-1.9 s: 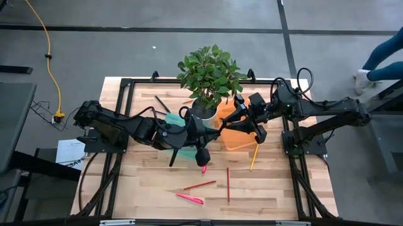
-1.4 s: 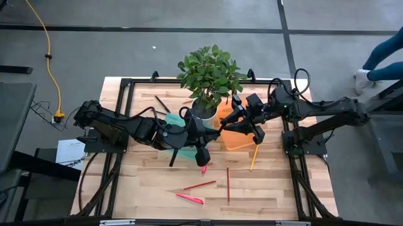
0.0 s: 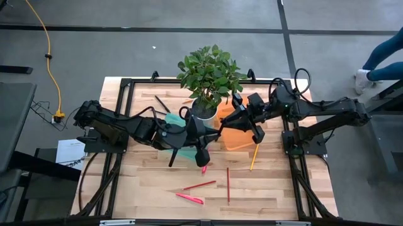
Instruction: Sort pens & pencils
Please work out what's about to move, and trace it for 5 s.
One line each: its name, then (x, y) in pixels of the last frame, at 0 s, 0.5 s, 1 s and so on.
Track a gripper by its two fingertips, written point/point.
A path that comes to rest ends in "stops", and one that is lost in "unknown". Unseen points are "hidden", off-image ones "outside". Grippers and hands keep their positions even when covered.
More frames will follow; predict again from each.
black pen: (220, 131) (227, 127) (235, 124) (241, 119) (243, 121) (242, 123) (238, 122) (235, 122) stops
slim black pen: (232, 122) (232, 122) (232, 122) (232, 122) (232, 122) (232, 122) (232, 122) (230, 125) (225, 130) stops
robot's left gripper: (220, 132)/(221, 135) (215, 130)/(217, 138) (208, 124)/(210, 131) (204, 125)/(206, 131) (201, 125)/(204, 131) (201, 125)/(203, 131) (200, 125)/(202, 131) (199, 125)/(202, 131) (198, 125)/(200, 131) (186, 117)/(189, 123) (171, 115)/(173, 122)
robot's right gripper: (223, 125)/(222, 123) (227, 120)/(227, 119) (234, 117)/(234, 116) (238, 113)/(238, 111) (235, 118)/(236, 117) (236, 118)/(236, 118) (231, 119)/(232, 118) (230, 120)/(231, 118) (230, 120)/(231, 118) (231, 112)/(232, 110) (241, 110)/(241, 108)

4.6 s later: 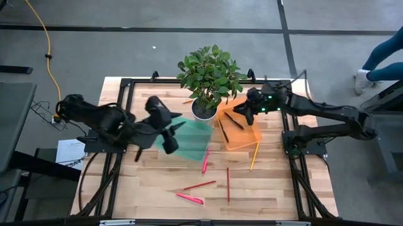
robot's left gripper: (182, 114)/(185, 121) (170, 119)/(172, 126) (173, 153)/(171, 160) (179, 184)/(176, 190) (186, 191)/(184, 197) (189, 194)/(187, 200) (188, 198)/(186, 204) (188, 198)/(187, 204) (188, 196)/(187, 202) stops
robot's right gripper: (233, 110)/(234, 108) (242, 112)/(242, 110) (242, 120)/(242, 118) (242, 125)/(242, 123) (243, 131)/(243, 129) (244, 138)/(244, 136) (245, 143)/(245, 141) stops

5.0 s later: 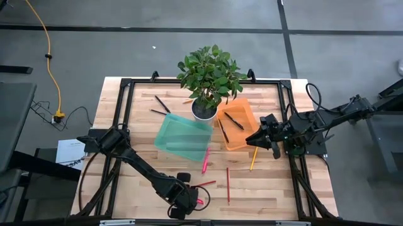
pink pen: (190, 198) (190, 198) (191, 196) (194, 198) (197, 196) (206, 187) (211, 176) (210, 158) (202, 140) (199, 124) (211, 119)
pink pen cap: (195, 200) (195, 200) (197, 196) (200, 198) (203, 196) (212, 188) (217, 177) (215, 158) (208, 140) (205, 124) (217, 118)
robot's left gripper: (187, 194)/(186, 200) (186, 193)/(185, 199) (186, 195)/(186, 195) (188, 197)/(188, 198) (192, 195)/(192, 196) (199, 186)/(199, 187) (204, 174)/(204, 175) (201, 156)/(201, 157) (192, 135)/(192, 136) (190, 125)/(191, 126) (202, 119)/(202, 120)
robot's right gripper: (246, 143)/(245, 141) (246, 143)/(245, 141) (246, 143)/(245, 141) (246, 143)/(245, 141) (246, 143)/(245, 141) (246, 143)/(245, 141) (246, 144)/(246, 142) (246, 144)/(246, 141) (247, 144)/(246, 141) (247, 140)/(246, 137) (246, 133)/(245, 130)

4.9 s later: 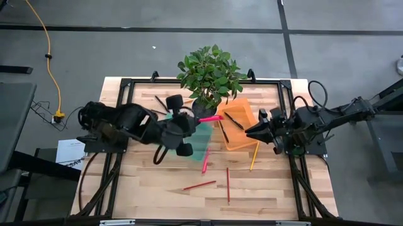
pink pen: (208, 119) (221, 117) (222, 116) (223, 116) (224, 116) (224, 116) (223, 117) (219, 117) (211, 113) (203, 109) (196, 134)
pink pen cap: (214, 119) (227, 116) (228, 116) (229, 115) (230, 115) (230, 115) (229, 117) (229, 119) (230, 118) (231, 118) (230, 114)
robot's left gripper: (200, 119)/(200, 120) (214, 117)/(214, 119) (218, 117)/(218, 119) (220, 118)/(220, 120) (218, 116)/(218, 118) (218, 116)/(218, 118) (217, 117)/(217, 119) (217, 118)/(217, 120) (216, 117)/(216, 118) (199, 106)/(199, 111) (199, 105)/(199, 111)
robot's right gripper: (246, 134)/(245, 132) (246, 126)/(245, 123) (239, 119)/(238, 115) (232, 120)/(231, 115) (232, 119)/(231, 112) (233, 119)/(232, 112) (233, 120)/(231, 113) (229, 122)/(228, 116) (229, 121)/(229, 116) (231, 118)/(231, 114) (231, 115)/(230, 111)

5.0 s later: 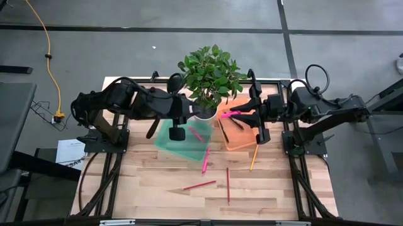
robot's left gripper: (199, 105)/(199, 111) (194, 107)/(195, 113) (188, 113)/(187, 119) (188, 135)/(187, 139) (190, 138)/(189, 143) (191, 133)/(189, 137) (194, 131)/(192, 135) (196, 132)/(194, 136) (194, 136)/(192, 140) (198, 133)/(196, 137) (198, 132)/(196, 135)

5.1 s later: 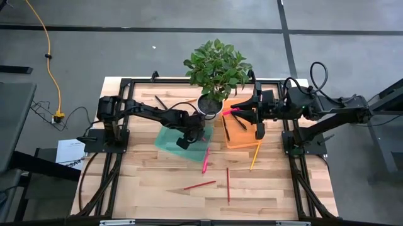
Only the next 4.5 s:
pink pen: (198, 134) (197, 134) (197, 134) (197, 134) (197, 136) (197, 133) (196, 128) (194, 119) (199, 116) (202, 113)
pink pen cap: (230, 111) (230, 111) (230, 111) (230, 111) (230, 110) (233, 109) (238, 108) (239, 109) (237, 111) (232, 114)
robot's left gripper: (198, 132)/(196, 135) (197, 133)/(195, 136) (197, 133)/(195, 137) (195, 137)/(194, 138) (195, 138)/(194, 139) (198, 134)/(197, 135) (197, 129)/(196, 130) (195, 120)/(195, 121) (200, 116)/(199, 118) (202, 113)/(202, 115)
robot's right gripper: (230, 111)/(230, 108) (230, 111)/(230, 108) (230, 111)/(230, 108) (230, 110)/(230, 108) (230, 109)/(230, 107) (233, 108)/(233, 105) (238, 106)/(238, 104) (239, 108)/(238, 106) (236, 112)/(236, 109) (232, 113)/(232, 111)

